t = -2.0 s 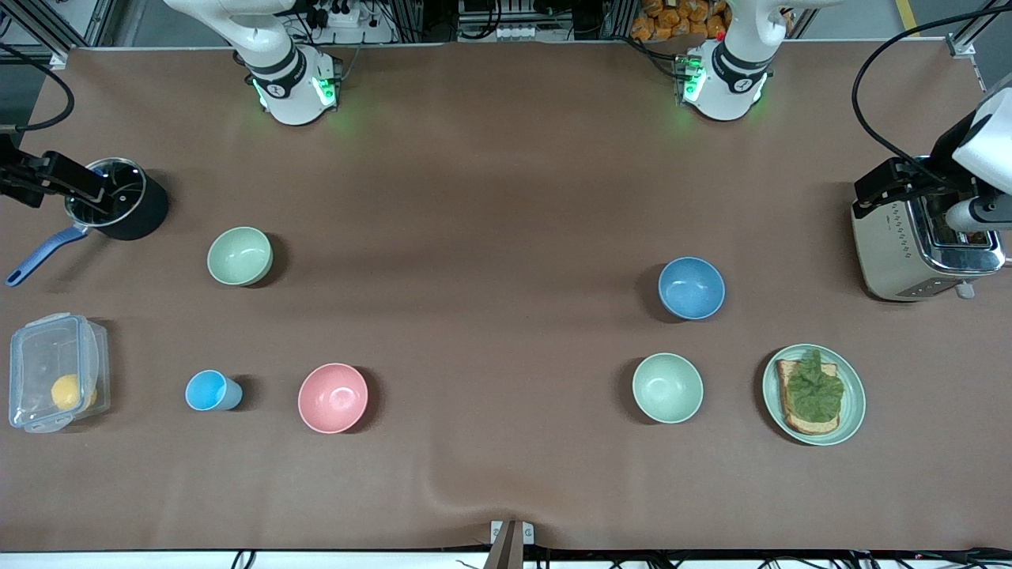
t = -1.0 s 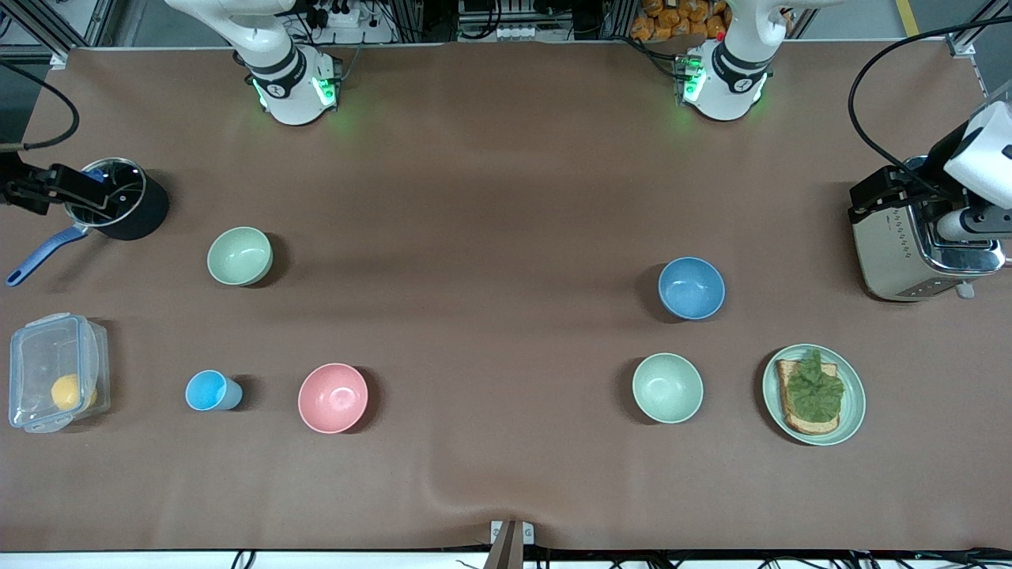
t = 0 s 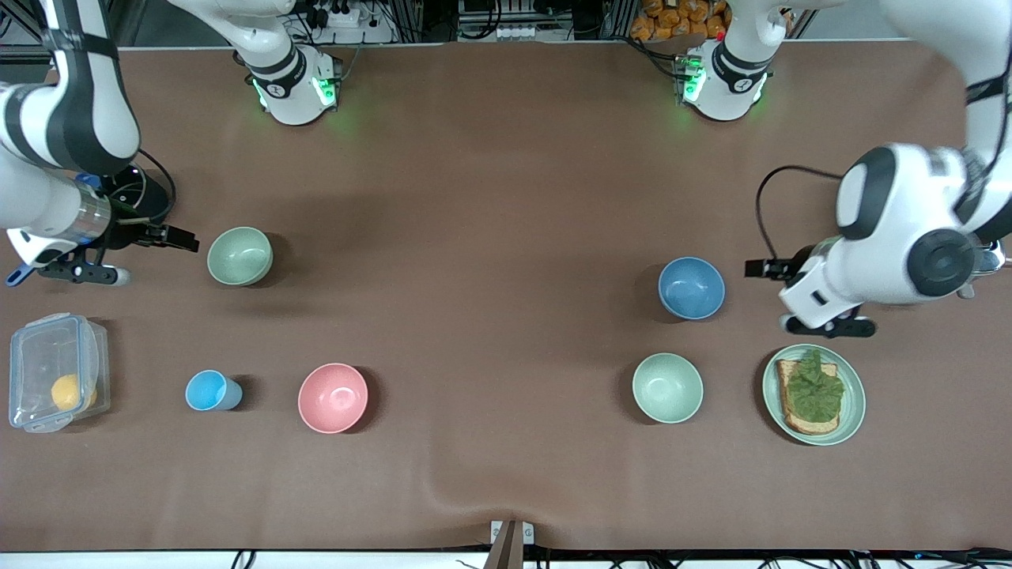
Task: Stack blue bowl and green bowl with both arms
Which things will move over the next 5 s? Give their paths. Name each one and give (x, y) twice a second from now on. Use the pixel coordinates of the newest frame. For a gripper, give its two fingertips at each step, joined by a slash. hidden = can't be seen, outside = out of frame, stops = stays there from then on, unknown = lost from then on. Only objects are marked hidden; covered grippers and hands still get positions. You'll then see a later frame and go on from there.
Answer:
green bowl: (240, 256) (240, 256) (240, 256) (243, 256) (252, 256) (296, 259) (392, 259) (446, 254) (496, 250) stops
blue bowl: (691, 288) (691, 288) (691, 288) (691, 288) (691, 289) (689, 297) (670, 281) (640, 276) (612, 272) (604, 269) (597, 267)
robot's left gripper: (751, 273)/(802, 274) (728, 276)/(775, 278) (704, 287)/(747, 287) (700, 289)/(741, 288) (711, 289)/(722, 289) (718, 297)/(721, 296) (693, 275)/(696, 275) (635, 263)/(637, 262) (638, 267)/(641, 266) (642, 272)/(644, 271) (629, 265)/(631, 264)
robot's right gripper: (151, 243)/(195, 248) (178, 247)/(217, 251) (180, 254)/(214, 258) (209, 260)/(221, 262) (225, 252)/(227, 253) (269, 250)/(271, 251) (371, 243)/(373, 244) (450, 244)/(451, 245) (479, 232)/(480, 233) (476, 231)/(483, 239) (458, 226)/(478, 256)

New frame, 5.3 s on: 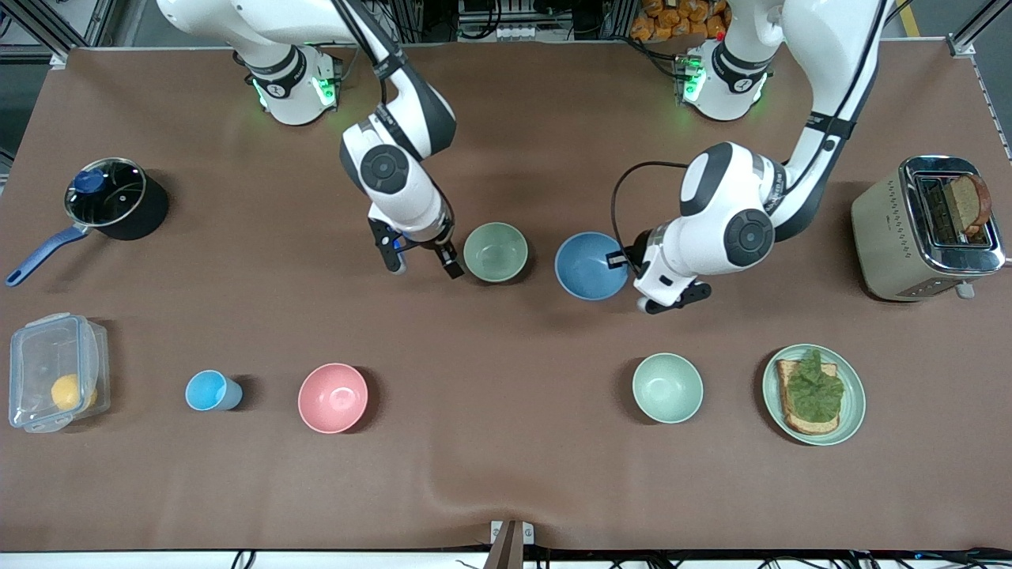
blue bowl: (591, 266) (542, 246) (505, 249) (492, 245) stops
robot's left gripper: (613, 257)/(616, 257) (565, 238)/(568, 237) (531, 241)/(534, 240) (514, 238)/(517, 237) (505, 244)/(526, 239) (526, 257)/(569, 249) (657, 300)/(705, 283) (745, 264)/(803, 255) (801, 228)/(865, 221) (812, 210)/(879, 211) (870, 194)/(938, 193)
robot's right gripper: (443, 235)/(459, 270) (442, 253)/(450, 290) (446, 257)/(451, 295) (453, 256)/(457, 293) (455, 254)/(460, 291) (454, 252)/(460, 289) (399, 230)/(413, 269) (332, 221)/(354, 259) (234, 228)/(266, 261) (165, 232)/(204, 255) (109, 214)/(157, 233)

